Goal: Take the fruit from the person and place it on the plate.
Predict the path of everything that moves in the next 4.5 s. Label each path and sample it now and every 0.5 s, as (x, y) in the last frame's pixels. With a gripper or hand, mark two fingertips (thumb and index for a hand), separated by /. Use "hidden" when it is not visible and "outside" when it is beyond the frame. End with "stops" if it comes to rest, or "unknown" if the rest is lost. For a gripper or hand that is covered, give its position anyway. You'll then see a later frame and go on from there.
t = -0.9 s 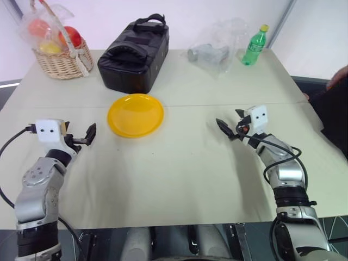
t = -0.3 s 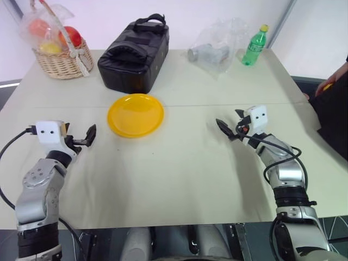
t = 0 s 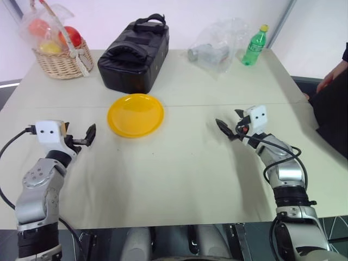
red and yellow apple: hidden (321, 84) (198, 44) (135, 76) (134, 76) (134, 77) (135, 79) (130, 92) (131, 112) (136, 108)
left gripper: (69, 122)/(95, 123) (68, 122)/(95, 123) (68, 121)/(95, 123) (68, 121)/(95, 123) (92, 103)/(119, 108) (116, 85)/(144, 92) (125, 74)/(151, 83) (123, 87)/(146, 95) (125, 105)/(146, 112) (111, 93)/(136, 99)
right gripper: (215, 119)/(234, 109) (215, 118)/(234, 109) (214, 119)/(233, 109) (214, 119)/(233, 109) (203, 123)/(219, 108) (191, 127)/(204, 108) (192, 128)/(206, 110) (192, 127)/(206, 109) (189, 134)/(202, 114) (192, 133)/(205, 114)
person's hand: (319, 90)/(316, 92) (330, 82)/(310, 84) (202, 29)/(186, 49) (132, 64)/(132, 79) (131, 64)/(132, 80) (130, 65)/(132, 80) (130, 68)/(135, 83) (227, 18)/(225, 30) outside outside

